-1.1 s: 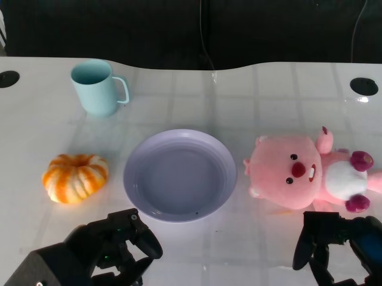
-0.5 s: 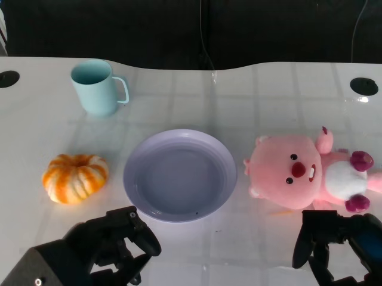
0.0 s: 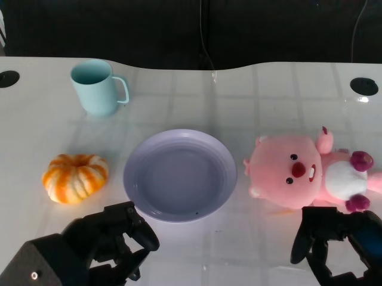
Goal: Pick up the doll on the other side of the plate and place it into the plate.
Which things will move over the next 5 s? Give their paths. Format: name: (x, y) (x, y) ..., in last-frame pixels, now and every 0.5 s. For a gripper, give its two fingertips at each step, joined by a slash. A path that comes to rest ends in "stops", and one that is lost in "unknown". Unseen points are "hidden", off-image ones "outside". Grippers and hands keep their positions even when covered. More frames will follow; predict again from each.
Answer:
pink plush doll: (310, 173) (310, 173) (310, 173) (310, 172) (310, 168) (309, 163) (307, 158) (303, 154) (294, 149) (264, 139) (224, 139)
left gripper: (147, 250)/(156, 248) (149, 251)/(157, 249) (151, 252)/(159, 250) (152, 253)/(161, 251) (152, 253)/(161, 252) (153, 254)/(161, 252) (152, 254)/(161, 252) (151, 252)/(160, 251) (152, 252)/(160, 250) (158, 256)/(165, 254) (162, 258)/(169, 255)
right gripper: (307, 254)/(294, 262) (315, 243)/(303, 220) (323, 231)/(312, 177) (329, 220)/(320, 144) (328, 208)/(321, 145) (326, 197)/(322, 147) (322, 187)/(321, 143) (317, 180)/(319, 137) (308, 172)/(310, 129) (280, 159)/(281, 118) (244, 157)/(242, 115)

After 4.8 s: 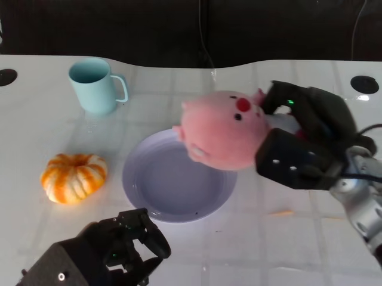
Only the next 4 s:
pink plush doll: (246, 133) (192, 148) (169, 160) (168, 168) (171, 171) stops
right gripper: (264, 152)/(263, 111) (215, 164)/(211, 121) (191, 173)/(185, 131) (188, 177)/(167, 122) (199, 179)/(178, 122) (226, 190)/(203, 141) (269, 212)/(249, 192) (295, 236)/(276, 235) (299, 253)/(282, 254)

